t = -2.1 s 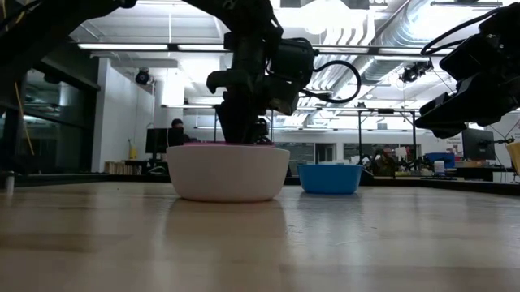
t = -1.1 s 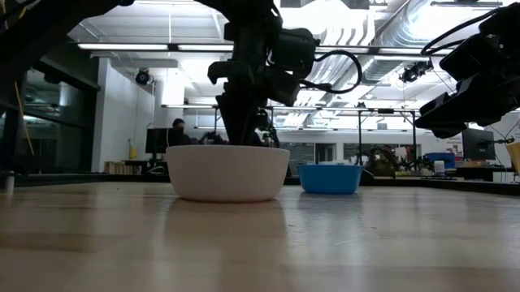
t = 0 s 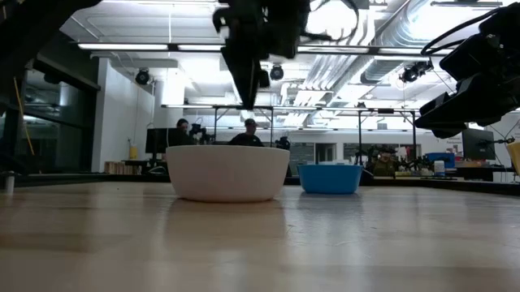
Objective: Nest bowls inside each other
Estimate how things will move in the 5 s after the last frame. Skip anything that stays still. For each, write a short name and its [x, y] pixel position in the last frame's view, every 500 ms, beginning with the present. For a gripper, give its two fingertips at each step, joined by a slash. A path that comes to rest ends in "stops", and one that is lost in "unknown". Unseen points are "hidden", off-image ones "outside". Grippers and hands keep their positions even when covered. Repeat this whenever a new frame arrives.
robot's left gripper: [249, 100]/[245, 91] [250, 67]/[245, 56] [218, 53]/[209, 38] [161, 64]/[142, 48] [104, 60]/[71, 42] [80, 60]/[44, 45] [63, 71]/[25, 59] [50, 80]/[9, 69] [34, 111]/outside [31, 108]/outside [33, 103]/outside

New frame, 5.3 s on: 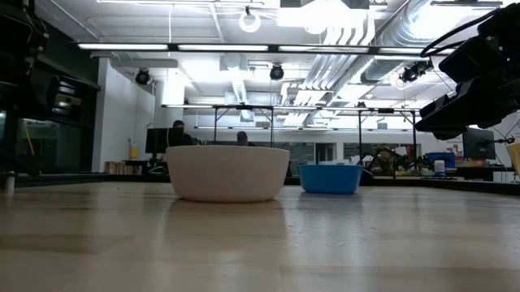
robot's right gripper: [425, 125]/[418, 129] [418, 127]/[411, 127] [421, 122]/[414, 124] [411, 90]/[405, 96] [374, 60]/[370, 66] [333, 96]/[330, 99] [321, 91]/[319, 93] [328, 119]/[325, 120] [340, 141]/[337, 142] [332, 132]/[329, 133] [337, 151]/[334, 152]

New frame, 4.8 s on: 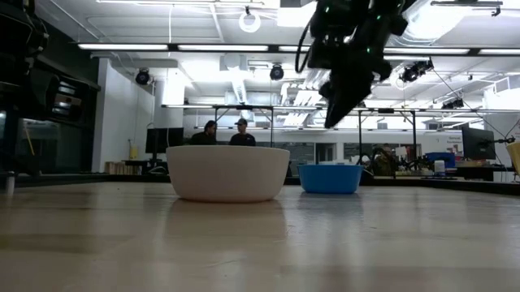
blue bowl: [330, 178] [330, 178] [330, 178] [330, 178] [330, 178] [330, 178] [330, 178] [330, 178] [329, 178] [327, 177] [320, 165]
robot's right gripper: [329, 128]/[326, 130] [336, 157]/[332, 158] [335, 157]/[332, 158] [336, 157]/[333, 158] [338, 157]/[335, 158] [340, 169]/[337, 170] [340, 172]/[337, 172] [336, 181]/[333, 182] [332, 181]/[332, 181] [332, 180]/[332, 180] [323, 159]/[323, 159]

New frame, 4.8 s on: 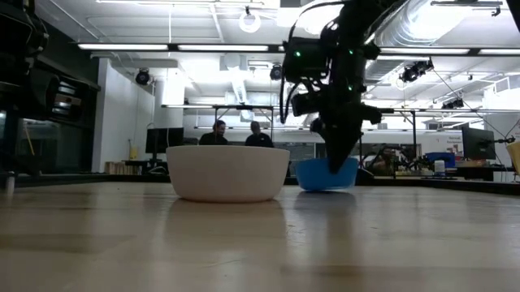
blue bowl: [326, 174] [311, 151] [295, 131] [286, 112] [278, 101] [257, 88] [236, 70] [214, 71] [214, 82] [219, 105] [222, 120]
robot's right gripper: [333, 173]/[333, 173] [318, 149]/[318, 149] [301, 126]/[301, 126] [294, 104]/[294, 104] [284, 91]/[284, 91] [263, 74]/[263, 74] [240, 53]/[240, 53] [221, 48]/[221, 48] [216, 70]/[216, 70] [231, 100]/[231, 100] [232, 121]/[232, 121]

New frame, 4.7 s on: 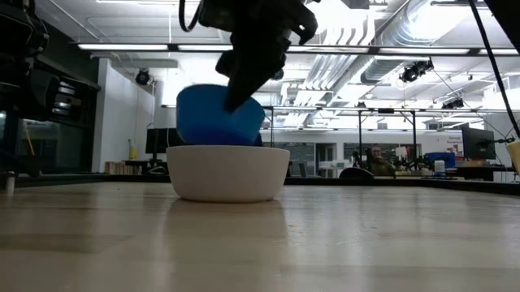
blue bowl: [219, 117] [223, 123] [225, 127] [223, 124] [224, 136] [227, 150] [228, 152] [229, 153] [229, 156] [229, 159] [229, 162]
robot's right gripper: [230, 112]/[230, 112] [235, 124]/[235, 124] [236, 123]/[236, 123] [234, 119]/[234, 120] [232, 121]/[232, 121] [238, 148]/[238, 148] [240, 151]/[240, 151] [242, 151]/[241, 151] [242, 146]/[241, 145] stops

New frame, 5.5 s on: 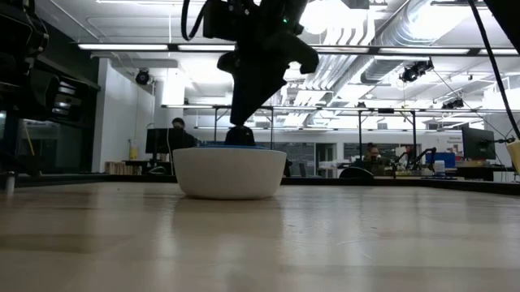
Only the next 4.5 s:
robot's right gripper: [237, 125]/[235, 125] [244, 117]/[243, 117] [278, 109]/[278, 110] [319, 87]/[320, 89] [386, 82]/[387, 83] [482, 56]/[480, 58] outside outside outside outside

